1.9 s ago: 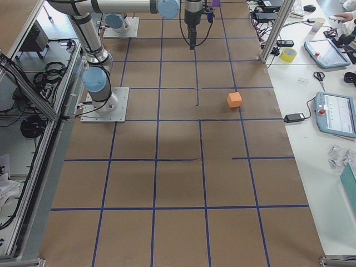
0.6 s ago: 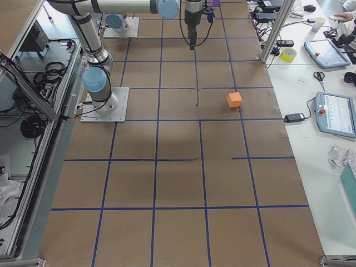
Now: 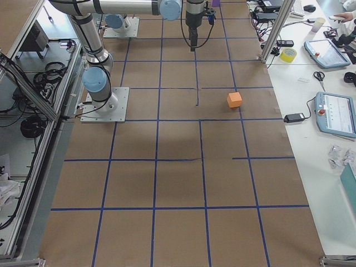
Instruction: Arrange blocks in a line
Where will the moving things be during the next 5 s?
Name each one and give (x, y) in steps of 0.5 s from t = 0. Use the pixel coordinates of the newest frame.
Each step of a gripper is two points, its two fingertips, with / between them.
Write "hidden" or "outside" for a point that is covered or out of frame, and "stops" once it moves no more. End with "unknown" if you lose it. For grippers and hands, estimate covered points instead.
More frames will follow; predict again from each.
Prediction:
orange block: (234, 100) (234, 100) (234, 100) (234, 100) (234, 100) (234, 100) (234, 99) (234, 92) (232, 71) (226, 59) (218, 51)
robot's right gripper: (191, 41)/(193, 51) (198, 52)/(199, 63) (214, 70)/(217, 81) (227, 84)/(233, 94) (229, 89)/(235, 99) (233, 93)/(239, 103) (234, 93)/(239, 104) (237, 93)/(240, 100) (237, 71)/(239, 77) (228, 52)/(229, 59) (220, 48)/(220, 54)

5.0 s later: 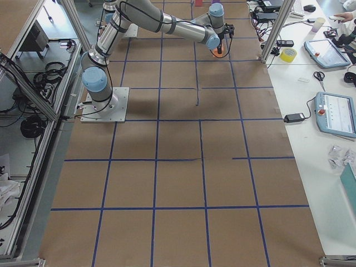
orange block: (218, 51) (218, 53) (218, 55) (218, 55) (218, 55) (218, 55) (218, 55) (218, 55) (219, 51) (220, 48) (221, 44)
robot's left gripper: outside outside outside outside/(211, 4) (215, 11)/(217, 18) (221, 26)/(223, 33) (222, 40)/(224, 48) (220, 45)/(222, 53) (218, 50)/(219, 58) (218, 52)/(219, 58) (220, 46)/(221, 51)
robot's right gripper: (220, 48)/(220, 54) (220, 50)/(220, 57) (219, 46)/(219, 55) (216, 44)/(216, 53) (203, 36)/(204, 45) (199, 39)/(199, 49) (202, 38)/(202, 49) (202, 35)/(202, 46) (196, 34)/(196, 45) (191, 35)/(191, 46) (190, 36)/(190, 47)

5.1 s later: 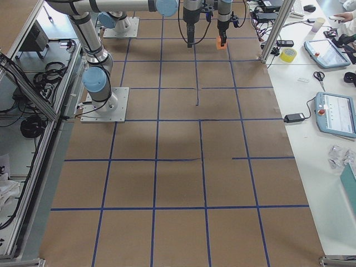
orange block: (221, 43) (218, 24) (215, 5) hidden hidden hidden hidden hidden hidden hidden (207, 2)
robot's left gripper: (221, 41)/(222, 46) (218, 20)/(220, 25) (214, 1)/(215, 6) outside outside outside outside outside outside outside/(208, 2) (207, 0)/(207, 4)

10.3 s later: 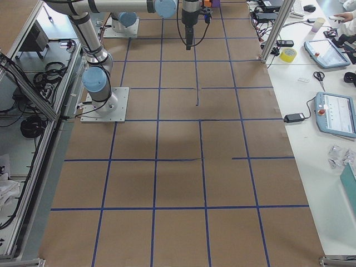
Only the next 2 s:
robot's left gripper: outside/(210, 3) outside outside outside outside

